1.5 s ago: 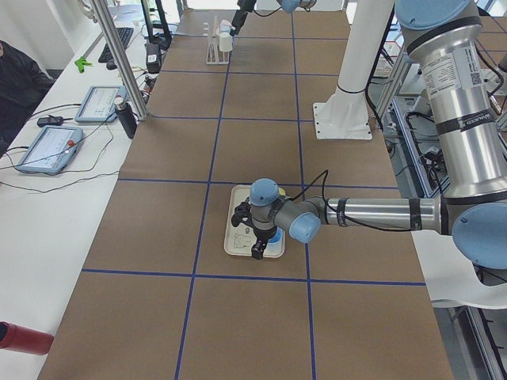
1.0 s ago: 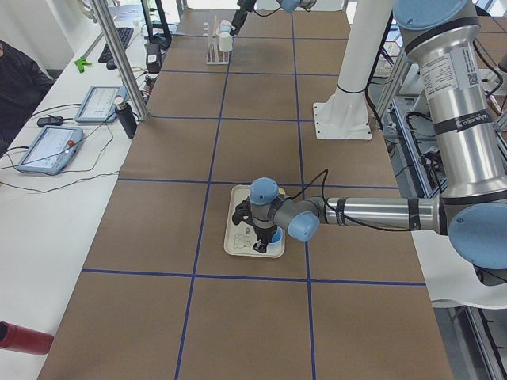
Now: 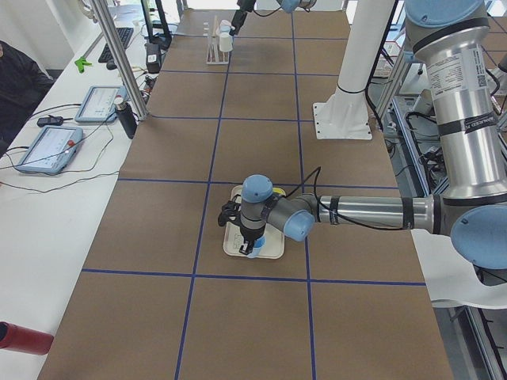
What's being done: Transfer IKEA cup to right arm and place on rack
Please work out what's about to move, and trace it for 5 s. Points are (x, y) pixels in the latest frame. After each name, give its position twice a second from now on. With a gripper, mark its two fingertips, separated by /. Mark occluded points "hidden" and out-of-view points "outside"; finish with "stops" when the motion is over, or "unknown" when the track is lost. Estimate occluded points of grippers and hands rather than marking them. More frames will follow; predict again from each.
light blue cup: (255, 247) (225, 208) (194, 169) (172, 133) (183, 107) (194, 80) (201, 67) (206, 60) (212, 53) (214, 50) (215, 50)
robot's left gripper: (253, 250)/(253, 250) (202, 232)/(202, 232) (168, 178)/(168, 177) (180, 139)/(180, 138) (199, 101)/(199, 100) (205, 81)/(205, 81) (211, 70)/(211, 70) (219, 62)/(219, 61) (220, 56)/(220, 56) stops
robot's right gripper: (232, 37)/(236, 36) (232, 37)/(236, 36) (231, 35)/(235, 35) (225, 32)/(231, 36) (213, 34)/(219, 44) (207, 37)/(213, 52) (208, 37)/(213, 55) stops

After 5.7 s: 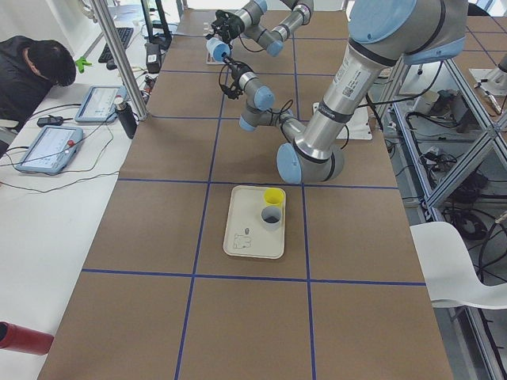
light blue cup: (218, 49) (215, 46) (213, 42) (208, 35) (202, 25) (198, 17) (203, 14) (205, 14) (204, 16) (204, 18) (205, 21)
robot's left gripper: (224, 55)/(224, 54) (226, 56)/(224, 54) (232, 62)/(221, 52) (231, 63)/(220, 51) (223, 67)/(216, 52) (220, 74)/(216, 54) (218, 80)/(216, 57) (220, 83)/(219, 60) stops
robot's right gripper: (208, 41)/(213, 57) (207, 43)/(211, 56) (205, 41)/(209, 53) (195, 30)/(198, 42) (185, 24)/(189, 31) (189, 10)/(193, 10) (195, 6)/(198, 1) (194, 11)/(197, 5) (193, 12)/(196, 6) (194, 16)/(197, 10) (196, 18)/(198, 12)

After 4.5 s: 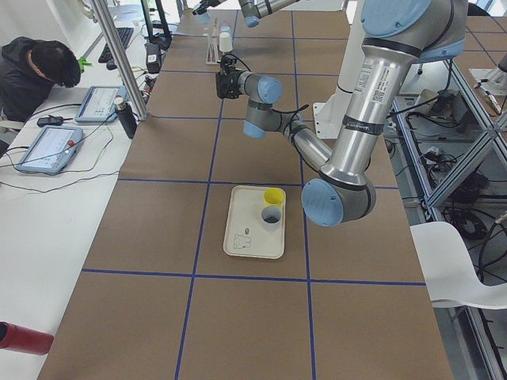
light blue cup: (204, 17) (205, 21) (206, 24) (206, 26) stops
robot's left gripper: (221, 86)/(219, 63) (221, 86)/(220, 63) (221, 85)/(220, 62) (221, 88)/(220, 65) (219, 108)/(221, 84) (234, 154)/(240, 131) (259, 197)/(268, 175) (265, 217)/(274, 197) (262, 227)/(271, 207) (262, 231)/(269, 214) (265, 228)/(269, 220)
robot's right gripper: (194, 16)/(196, 10) (196, 18)/(198, 12) (197, 19)/(200, 11) (196, 11)/(198, 5) (197, 0)/outside outside/(204, 5) (206, 5)/(211, 14) (208, 6)/(213, 16) (209, 11)/(215, 20) stops

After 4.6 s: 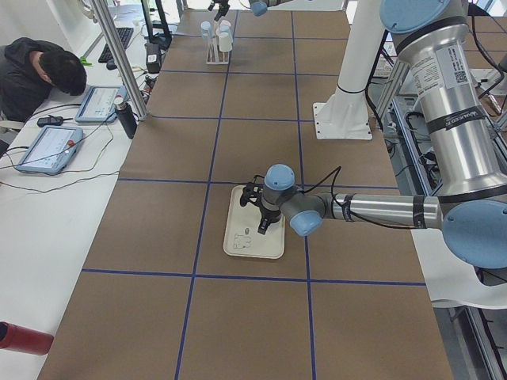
grey cup: (271, 218) (269, 219) (267, 220) (237, 197) (198, 152) (196, 111) (194, 71) (194, 63) (195, 61) (199, 58) (205, 55)
robot's left gripper: (262, 231)/(270, 215) (266, 227)/(268, 223) (260, 224)/(260, 224) (221, 208)/(221, 207) (199, 153)/(199, 152) (200, 105)/(200, 105) (202, 79)/(202, 79) (199, 68)/(198, 67) (204, 66)/(204, 66) (209, 63)/(209, 63) (215, 61)/(215, 61)
robot's right gripper: (210, 12)/(216, 21) (210, 12)/(216, 21) (211, 13)/(216, 22) (213, 21)/(218, 30) (213, 31)/(218, 41) (213, 39)/(218, 51) (209, 36)/(216, 52) (206, 37)/(213, 55) stops

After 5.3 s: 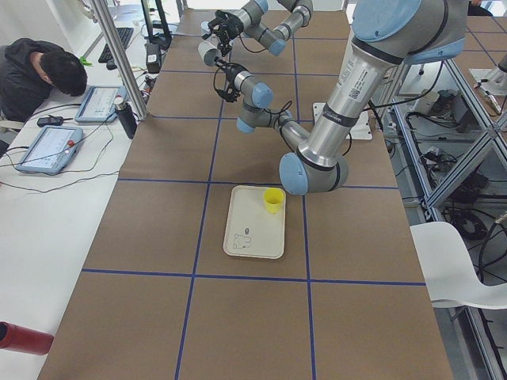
grey cup: (209, 53) (210, 52) (212, 51) (213, 51) (208, 45) (202, 39) (197, 33) (198, 26) (200, 19) (201, 19) (203, 22)
robot's left gripper: (217, 60)/(216, 60) (218, 58)/(218, 58) (220, 58)/(220, 57) (220, 57)/(220, 56) (224, 58)/(218, 54) (229, 62)/(215, 52) (226, 65)/(214, 52) (224, 77)/(217, 58) (222, 91)/(219, 69) (223, 102)/(221, 79) (223, 105)/(221, 82)
robot's right gripper: (204, 41)/(212, 58) (204, 41)/(212, 58) (204, 41)/(212, 59) (204, 43)/(211, 58) (204, 44)/(209, 57) (198, 37)/(204, 50) (186, 26)/(191, 35) (185, 20)/(189, 20) (193, 18)/(194, 12) (195, 22)/(195, 15) (196, 23)/(196, 16)

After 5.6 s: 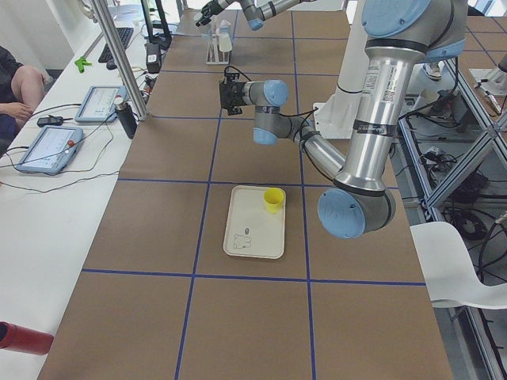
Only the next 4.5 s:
robot's left gripper: (223, 106)/(221, 83) (223, 107)/(221, 84) (223, 107)/(221, 84) (223, 106)/(221, 83) (223, 106)/(221, 83) (223, 107)/(221, 84) (224, 109)/(222, 86) (229, 133)/(230, 110) (245, 175)/(250, 153) (267, 202)/(271, 181)
robot's right gripper: (197, 26)/(198, 19) (201, 30)/(201, 23) (202, 31)/(203, 24) (203, 31)/(203, 25) (204, 28)/(204, 22) (203, 26)/(204, 17) (201, 25)/(202, 16) (203, 22)/(204, 17) (211, 17)/(213, 15) (215, 17)/(218, 17)

